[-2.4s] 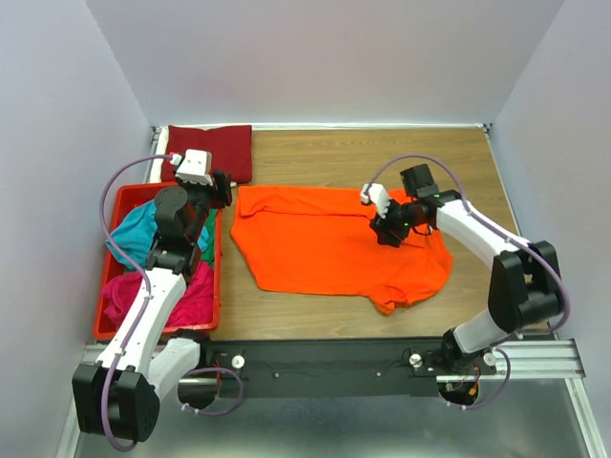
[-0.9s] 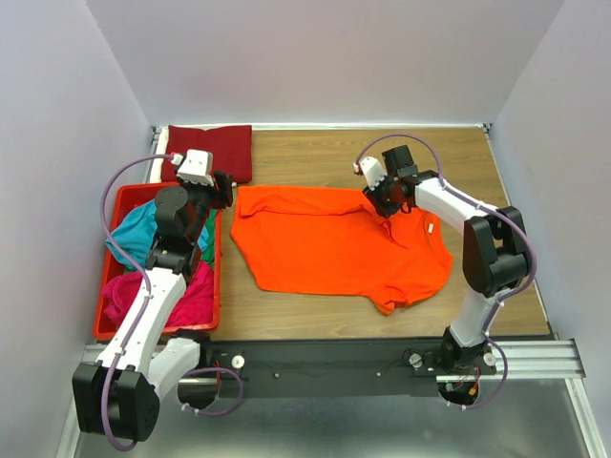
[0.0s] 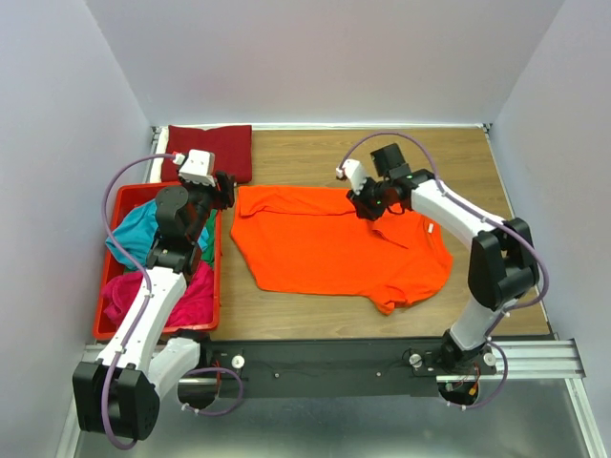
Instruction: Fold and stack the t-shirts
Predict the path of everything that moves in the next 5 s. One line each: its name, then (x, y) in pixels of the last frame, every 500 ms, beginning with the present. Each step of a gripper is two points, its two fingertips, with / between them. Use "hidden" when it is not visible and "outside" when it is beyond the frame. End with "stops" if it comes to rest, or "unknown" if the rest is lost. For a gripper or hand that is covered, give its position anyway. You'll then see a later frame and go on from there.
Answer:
orange t-shirt: (345, 243) (345, 243) (345, 243) (345, 243) (345, 243) (345, 243) (345, 243) (345, 243) (347, 242) (365, 231) (379, 217)
robot's left gripper: (213, 170)/(234, 174) (213, 170)/(234, 174) (213, 170)/(234, 174) (213, 170)/(234, 174) (213, 170)/(234, 174) (213, 170)/(234, 174) (213, 170)/(234, 174) (215, 171)/(236, 175) (217, 173)/(237, 177) (233, 179)/(249, 182) (265, 188)/(280, 192)
robot's right gripper: (358, 217)/(361, 212) (363, 229)/(368, 223) (370, 230)/(378, 221) (376, 224)/(378, 223) (368, 219)/(368, 219) (361, 227)/(361, 227) (367, 223)/(373, 217) (424, 189)/(434, 189) (428, 198)/(428, 198) (442, 182)/(442, 182) (448, 163)/(448, 163)

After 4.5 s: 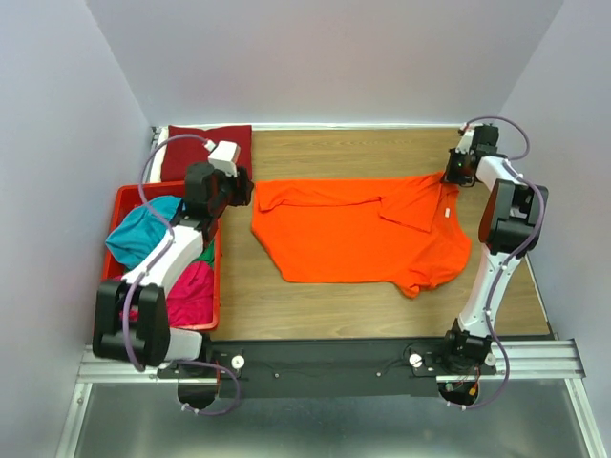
orange t-shirt: (365, 231) (379, 217) stops
robot's left gripper: (238, 180)/(254, 183) (267, 195)/(282, 198) (272, 204)/(286, 205) (280, 204)/(282, 204) (273, 203)/(273, 203) (265, 198)/(273, 198) (219, 161)/(246, 164) (201, 188)/(235, 191) (204, 184)/(237, 189) stops
robot's right gripper: (442, 181)/(442, 181) (448, 163)/(448, 163) (448, 163)/(448, 163) (448, 165)/(448, 165) (450, 165)/(450, 165) (444, 166)/(455, 167) (443, 170)/(468, 173) (434, 195)/(462, 192) (420, 223)/(441, 208) (385, 245)/(397, 221) (333, 283)/(329, 253)

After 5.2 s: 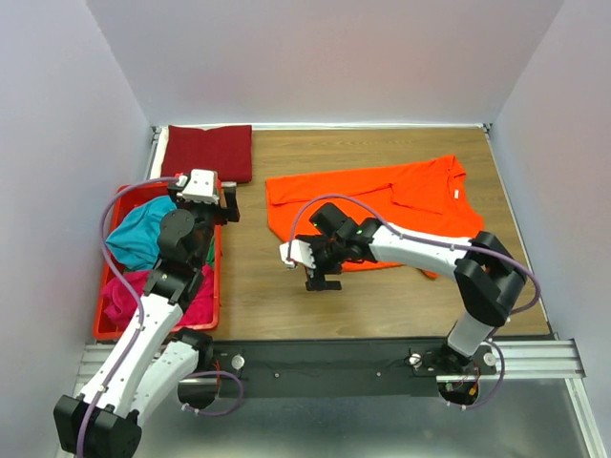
robot's left gripper: (198, 182)/(233, 186) (187, 184)/(223, 185) stops
robot's right gripper: (317, 289)/(310, 258) (315, 295)/(308, 265) (309, 282)/(305, 260) (311, 256)/(311, 256) (347, 220)/(359, 206) (319, 235)/(322, 218) (307, 252)/(308, 244) (312, 245)/(316, 228) (315, 237)/(320, 221) (320, 227)/(321, 224) (309, 226)/(309, 226)

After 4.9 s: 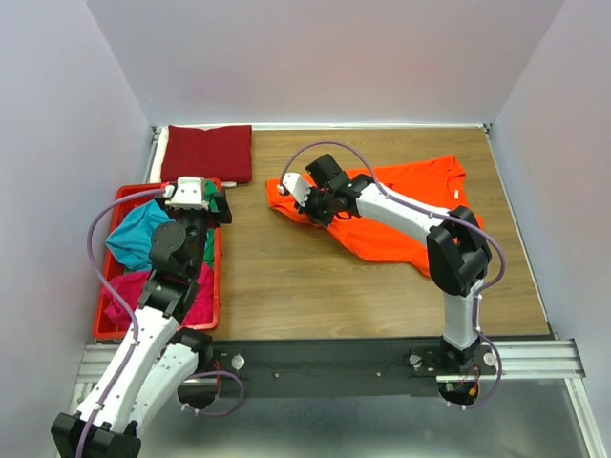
orange t-shirt: (386, 211) (381, 214) (376, 217) (372, 220) (372, 220) (369, 225) (365, 236) stops
robot's left gripper: (186, 185)/(222, 186) (187, 185)/(223, 186) (187, 185)/(223, 186) (186, 185)/(222, 186) (185, 185)/(221, 186) (185, 185)/(221, 186) (183, 185)/(219, 186) (238, 184)/(265, 192) (270, 206)/(287, 210) (286, 213)/(302, 217) (290, 213)/(305, 217)
robot's right gripper: (311, 222)/(311, 222) (306, 245)/(309, 237) (308, 248)/(310, 241) (303, 273)/(304, 264) (304, 268)/(304, 267) (290, 298)/(290, 298) (290, 316)/(284, 298) (370, 216)/(378, 204) (402, 211)/(411, 206) stops

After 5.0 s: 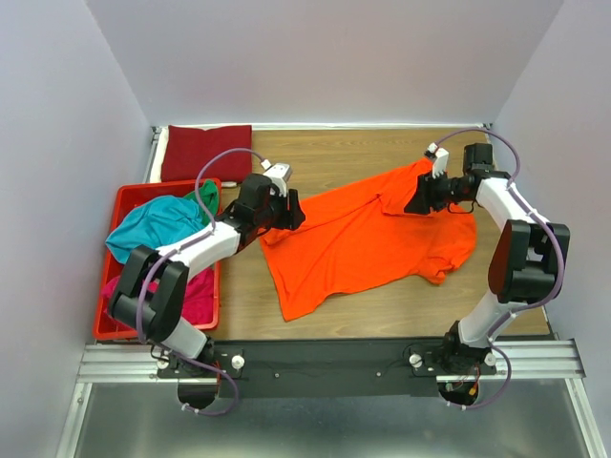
orange t-shirt: (365, 236) (365, 236) (363, 231) (354, 218) stops
robot's left gripper: (290, 213)/(305, 217) (292, 214)/(301, 216) (287, 206)/(293, 206) (281, 185)/(287, 186) (266, 167)/(279, 170) (216, 173)/(249, 187) (226, 184)/(256, 199) stops
robot's right gripper: (404, 210)/(412, 205) (404, 210)/(412, 205) (405, 209)/(413, 204) (412, 208)/(422, 204) (418, 209)/(428, 206) (418, 255)/(422, 243) (413, 289)/(412, 275) (409, 281)/(411, 268) (397, 281)/(397, 281) (386, 278)/(388, 264) (410, 303)/(410, 294)

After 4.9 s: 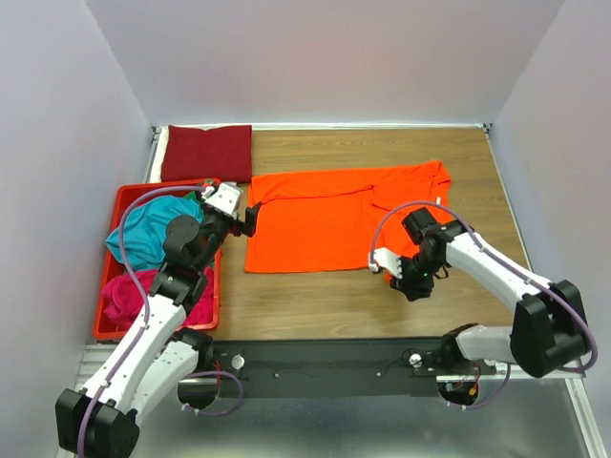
robot's left gripper: (230, 185)/(260, 200) (230, 184)/(261, 200) (230, 184)/(261, 200) (231, 185)/(262, 201) (232, 185)/(262, 201) (233, 185)/(263, 201) (254, 194)/(277, 218) (262, 239)/(265, 255) (264, 262)/(264, 282) (264, 260)/(265, 277) (266, 262)/(266, 276)
robot's right gripper: (409, 299)/(408, 290) (406, 286)/(406, 273) (403, 282)/(403, 269) (410, 278)/(410, 278) (422, 288)/(422, 288) (437, 268)/(437, 268) (423, 274)/(423, 274) (419, 269)/(419, 269) (418, 263)/(418, 263) stops

